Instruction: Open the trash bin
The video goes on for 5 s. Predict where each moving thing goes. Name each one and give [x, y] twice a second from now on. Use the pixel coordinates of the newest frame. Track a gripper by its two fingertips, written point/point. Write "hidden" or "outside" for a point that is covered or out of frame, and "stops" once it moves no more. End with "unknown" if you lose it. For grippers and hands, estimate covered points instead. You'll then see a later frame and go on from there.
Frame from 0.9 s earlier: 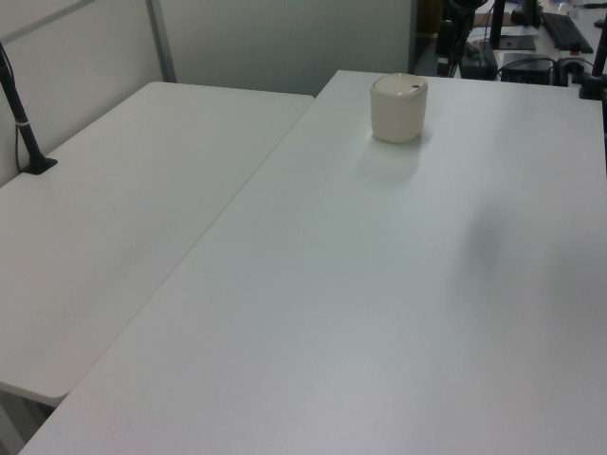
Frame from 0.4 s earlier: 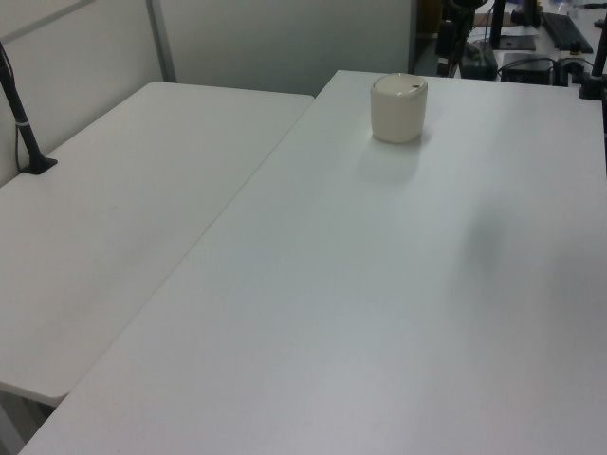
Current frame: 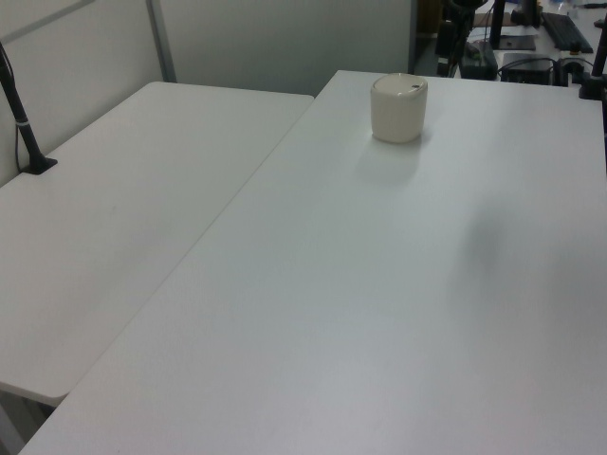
gripper: [457, 57]/[443, 74] [457, 56]/[445, 73] [453, 41]/[443, 58] [418, 37]/[413, 40] [411, 61]/[411, 61] [410, 79]/[410, 79] [408, 84]/[408, 84] [408, 84]/[407, 84] [408, 49]/[407, 49] [406, 35]/[405, 35] [424, 47]/[424, 47]

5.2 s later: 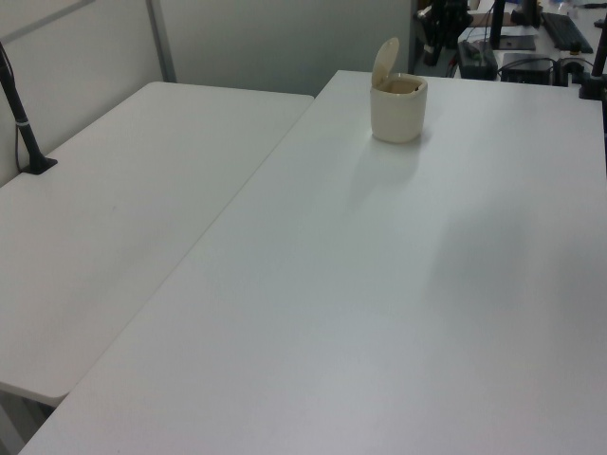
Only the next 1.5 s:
gripper: [430, 63]/[428, 63] [432, 72]/[428, 74] [447, 58]/[435, 75] [460, 59]/[449, 76]

